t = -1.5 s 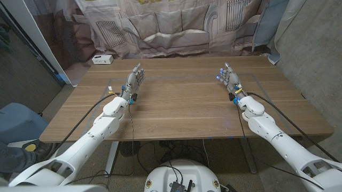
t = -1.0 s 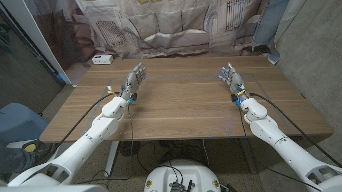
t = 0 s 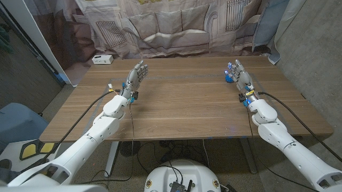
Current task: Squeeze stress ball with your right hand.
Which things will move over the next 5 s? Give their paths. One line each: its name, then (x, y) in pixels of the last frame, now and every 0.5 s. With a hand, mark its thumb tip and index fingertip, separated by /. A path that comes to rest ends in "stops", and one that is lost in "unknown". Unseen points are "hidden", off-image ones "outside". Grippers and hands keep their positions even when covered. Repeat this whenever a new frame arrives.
right robot hand: (236, 60)/(229, 64) (238, 59)/(232, 63) (239, 59)/(235, 61) (241, 59)/(237, 60) (239, 58)/(238, 58) (238, 58)/(239, 57) (236, 58)/(240, 56) (234, 58)/(240, 55) (233, 58)/(239, 54) (231, 59)/(238, 53) (229, 61)/(236, 54)

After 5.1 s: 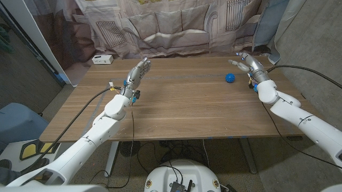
right robot hand: (229, 61)/(236, 54) (228, 63)/(235, 55) (228, 64)/(234, 56) (227, 66)/(234, 57) (227, 67)/(232, 58) (227, 70)/(230, 60) (226, 73)/(229, 62) (225, 75)/(228, 65) (226, 76)/(227, 67) (226, 76)/(227, 68) (226, 78)/(228, 69)

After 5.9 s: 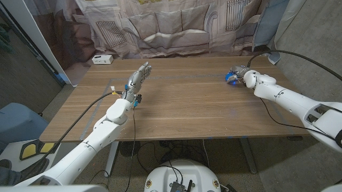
blue spiky stress ball: (230, 78) (230, 78) (231, 76) (232, 72) (232, 67) (232, 64) (232, 62) stops
right robot hand: (227, 81)/(230, 73) (228, 81)/(230, 73) (229, 80)/(231, 71) (230, 76)/(232, 66) (229, 72)/(232, 62) (229, 68)/(232, 58) (229, 66)/(232, 56) (229, 64)/(232, 55) stops

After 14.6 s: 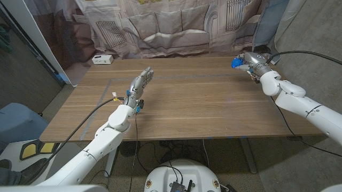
blue spiky stress ball: (237, 63) (236, 65) (235, 66) (234, 67) (234, 68) (234, 70) (234, 72) (235, 74) (236, 76) stops
right robot hand: (235, 67)/(236, 57) (235, 69)/(236, 59) (234, 70)/(235, 60) (233, 71)/(234, 61) (233, 72)/(233, 62) (233, 74)/(234, 64) (233, 76)/(234, 66) (233, 78)/(235, 68) (233, 80)/(236, 70) stops

